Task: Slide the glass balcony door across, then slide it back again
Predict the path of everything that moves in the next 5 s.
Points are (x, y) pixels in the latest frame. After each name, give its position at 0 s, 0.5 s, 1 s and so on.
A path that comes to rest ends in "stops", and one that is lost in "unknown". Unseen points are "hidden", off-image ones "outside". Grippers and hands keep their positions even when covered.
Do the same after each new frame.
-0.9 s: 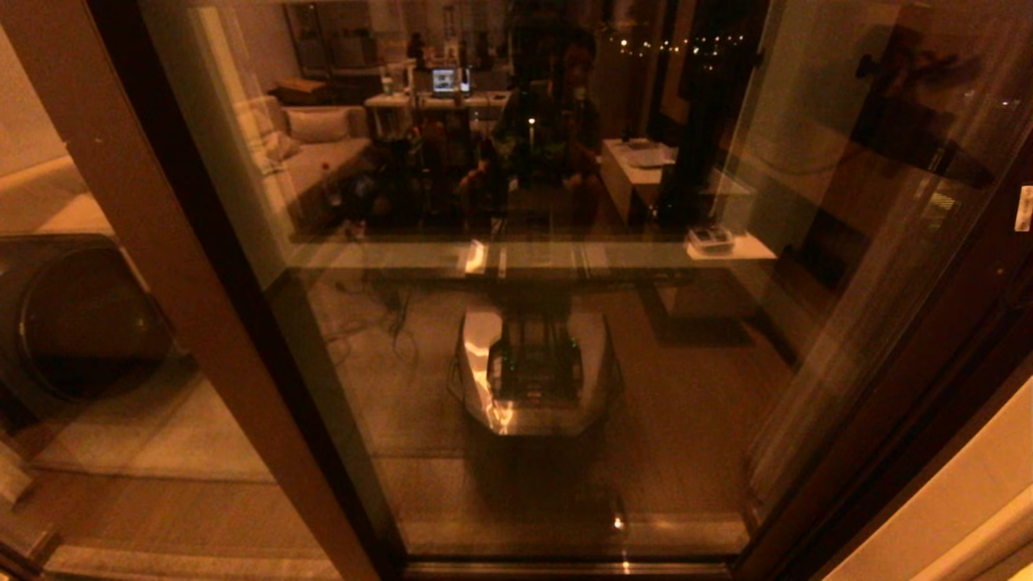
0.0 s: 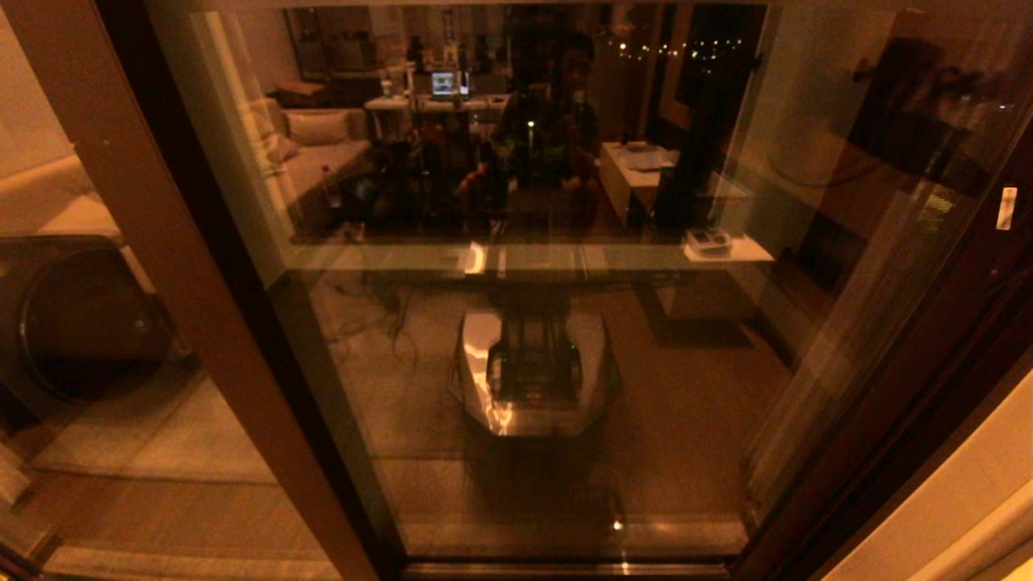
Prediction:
glass balcony door: (554, 263) (554, 263) (565, 263) (581, 263) stops

